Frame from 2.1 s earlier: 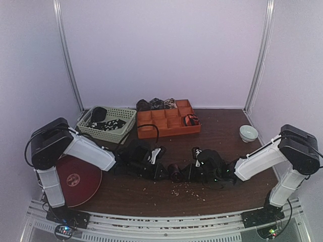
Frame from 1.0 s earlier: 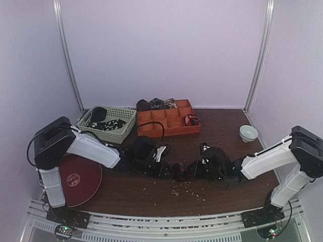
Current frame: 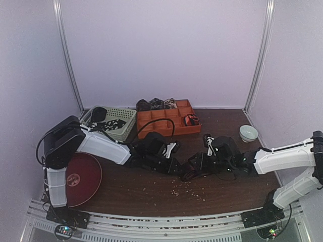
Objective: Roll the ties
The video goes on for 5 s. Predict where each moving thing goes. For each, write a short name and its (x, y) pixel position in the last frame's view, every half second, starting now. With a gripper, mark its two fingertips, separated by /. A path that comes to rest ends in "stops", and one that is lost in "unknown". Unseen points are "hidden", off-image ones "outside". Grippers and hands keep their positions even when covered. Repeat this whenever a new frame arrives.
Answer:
dark red striped tie: (189, 172) (188, 174) (170, 178) (165, 178) (165, 178) (162, 178) (162, 177) (164, 175) (163, 175) stops
robot's left gripper: (184, 172)/(185, 172) (184, 174)/(185, 174) (160, 173)/(161, 173) (164, 176)/(165, 176) (164, 176)/(164, 176) (149, 183)/(149, 183) (155, 184)/(155, 184) (161, 178)/(161, 178) (156, 178)/(158, 179) (149, 166)/(162, 174) (153, 170)/(165, 180)
robot's right gripper: (190, 159)/(197, 161) (191, 167)/(197, 168) (173, 171)/(178, 172) (168, 169)/(175, 170) (171, 172)/(176, 173) (168, 173)/(171, 173) (168, 172)/(171, 172) (171, 168)/(175, 168) (168, 168)/(172, 169) (165, 170)/(169, 171) (165, 170)/(169, 171)

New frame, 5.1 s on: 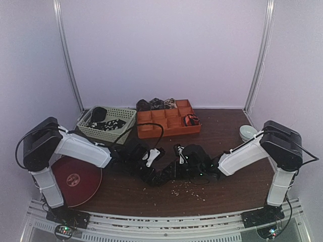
dark red striped tie: (163, 177) (163, 173) (167, 172) (176, 177) (174, 180) (168, 182) (166, 185) (166, 186) (166, 185) (166, 185) (169, 183)
robot's left gripper: (153, 170)/(165, 181) (156, 172)/(163, 179) (157, 174)/(163, 180) (166, 180)/(170, 185) (168, 182)/(171, 189) (162, 178)/(168, 189) (147, 184)/(154, 192) (151, 188)/(152, 189) (152, 188)/(153, 188) (158, 191)/(158, 191) (163, 189)/(163, 189)
robot's right gripper: (165, 171)/(169, 171) (169, 164)/(174, 165) (177, 158)/(181, 159) (190, 165)/(194, 166) (177, 168)/(182, 169) (171, 177)/(175, 178) (171, 179)/(175, 180) (173, 179)/(179, 180) (172, 179)/(176, 179) (174, 181)/(177, 181) (175, 179)/(178, 179)

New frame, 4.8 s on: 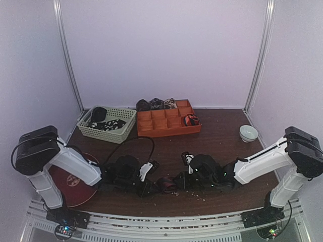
dark red striped tie: (167, 185) (171, 181) (170, 182) (170, 183) (175, 182) (180, 182) (182, 183) (178, 185) stops
robot's left gripper: (160, 191)/(160, 191) (165, 185)/(166, 185) (163, 181)/(163, 181) (163, 181)/(164, 182) (168, 182)/(170, 183) (173, 180)/(175, 182) (177, 180)/(179, 182) (162, 177)/(171, 186) (173, 174)/(181, 189) (174, 184)/(179, 196) (175, 185)/(179, 196)
robot's right gripper: (174, 180)/(177, 180) (175, 177)/(178, 177) (171, 181)/(174, 182) (175, 181)/(177, 182) (182, 179)/(185, 180) (190, 171)/(195, 172) (182, 172)/(190, 172) (181, 177)/(186, 178) stops

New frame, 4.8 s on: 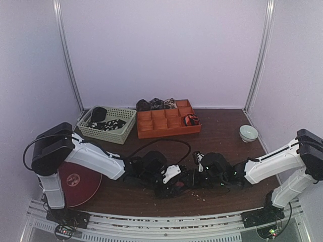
dark red striped tie: (177, 186) (177, 186) (178, 186) (180, 186) (182, 185) (184, 184) (190, 180) (191, 180) stops
robot's left gripper: (176, 187)/(178, 194) (169, 182)/(175, 195) (159, 189)/(161, 191) (169, 190)/(169, 190) (174, 189)/(174, 190) (177, 185)/(178, 185) (184, 179)/(186, 181) (185, 176)/(190, 179) (184, 174)/(189, 178) (186, 173)/(191, 177) (180, 173)/(187, 176)
robot's right gripper: (181, 178)/(186, 179) (183, 179)/(187, 180) (183, 180)/(188, 180) (186, 180)/(190, 181) (188, 179)/(192, 180) (190, 179)/(193, 179) (194, 177)/(197, 177) (197, 176)/(199, 177) (202, 170)/(208, 171) (198, 166)/(207, 168) (196, 171)/(202, 172)

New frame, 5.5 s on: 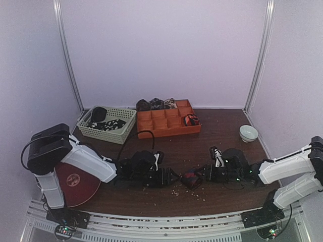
dark red striped tie: (191, 180) (191, 182) (191, 182) (191, 182) (192, 181) (192, 182) (192, 183) (192, 184) (193, 186) (193, 187) (192, 190)
robot's left gripper: (168, 181)/(180, 179) (182, 189)/(191, 183) (185, 187)/(192, 180) (187, 186)/(193, 181) (187, 186)/(193, 180) (186, 185)/(193, 179) (188, 186)/(194, 179) (189, 186)/(194, 181) (190, 188)/(194, 184) (190, 189)/(194, 185) (191, 193)/(195, 187)
robot's right gripper: (196, 173)/(201, 174) (196, 176)/(201, 179) (194, 176)/(198, 179) (196, 175)/(200, 178) (200, 164)/(207, 167) (198, 176)/(200, 176) (198, 177)/(200, 179) (197, 178)/(199, 180) (199, 178)/(203, 180) (199, 183)/(204, 185) (197, 185)/(199, 187)

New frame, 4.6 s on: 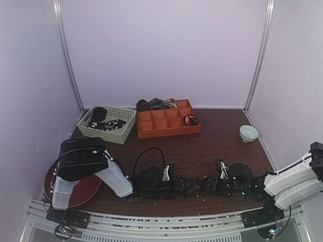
dark red striped tie: (193, 188) (192, 191) (192, 183) (185, 171) (173, 179) (172, 180) (172, 181) (173, 181) (172, 180) (170, 178) (167, 176)
robot's left gripper: (189, 190)/(195, 185) (191, 193)/(195, 188) (190, 183)/(194, 181) (182, 168)/(189, 173) (170, 177)/(176, 183) (169, 177)/(175, 184) (169, 177)/(175, 184) (168, 177)/(175, 184) (168, 177)/(174, 184) (164, 175)/(173, 185) (148, 176)/(159, 184)
robot's right gripper: (198, 183)/(202, 185) (197, 185)/(200, 187) (199, 172)/(205, 174) (207, 158)/(216, 158) (193, 176)/(200, 161) (186, 182)/(186, 162) (174, 182)/(167, 164) (180, 186)/(169, 170) (177, 184)/(169, 172) (174, 182)/(169, 173) (171, 177)/(168, 169)

